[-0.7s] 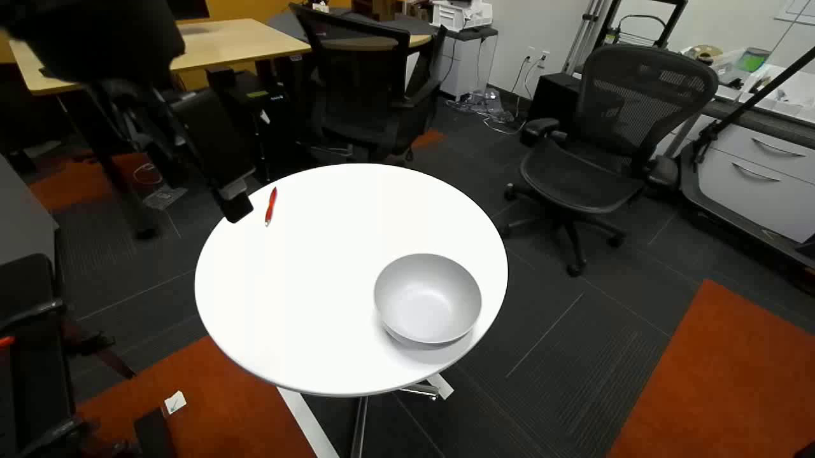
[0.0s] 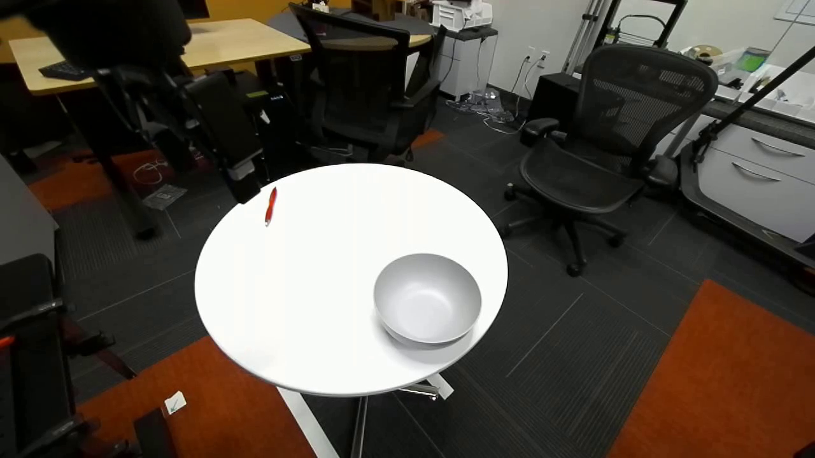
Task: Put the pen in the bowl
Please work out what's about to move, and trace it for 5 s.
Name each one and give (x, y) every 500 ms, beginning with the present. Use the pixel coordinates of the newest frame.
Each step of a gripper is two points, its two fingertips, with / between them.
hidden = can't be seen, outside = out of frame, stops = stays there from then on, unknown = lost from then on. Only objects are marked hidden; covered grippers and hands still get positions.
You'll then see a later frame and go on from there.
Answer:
red pen: (271, 206) (271, 206) (271, 206) (271, 206) (271, 206) (271, 206) (271, 206) (272, 206) (273, 205) (282, 200) (312, 193)
gripper: (252, 194)/(194, 172) (262, 152)/(207, 152) (271, 163)/(223, 168) (292, 169)/(249, 173) (301, 181)/(261, 184) (294, 188)/(254, 190) (291, 192)/(251, 194) (290, 197)/(251, 198) (283, 200)/(267, 200) (282, 196)/(276, 196) (319, 184)/(312, 184)

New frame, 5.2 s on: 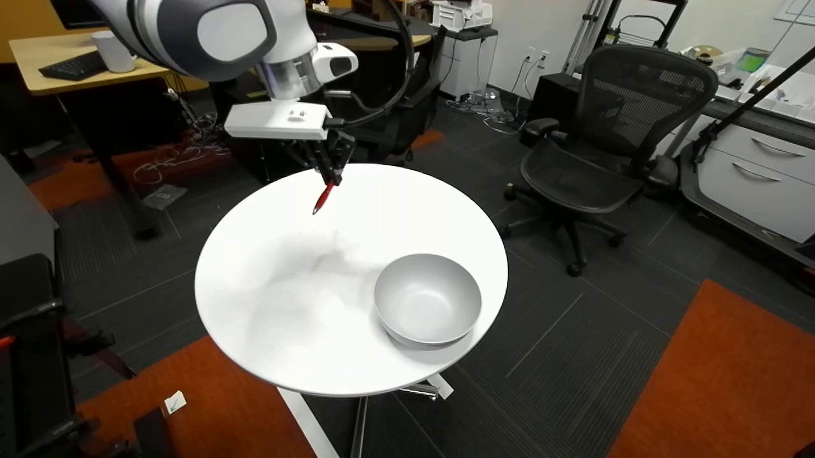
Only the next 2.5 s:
red pen: (327, 191) (370, 203) (414, 221) (438, 251) (432, 277) (424, 308)
gripper: (337, 182)/(330, 181) (383, 195)/(375, 194) (437, 209)/(429, 206) (456, 242)/(449, 239) (450, 270)/(443, 265) (463, 280)/(435, 258)

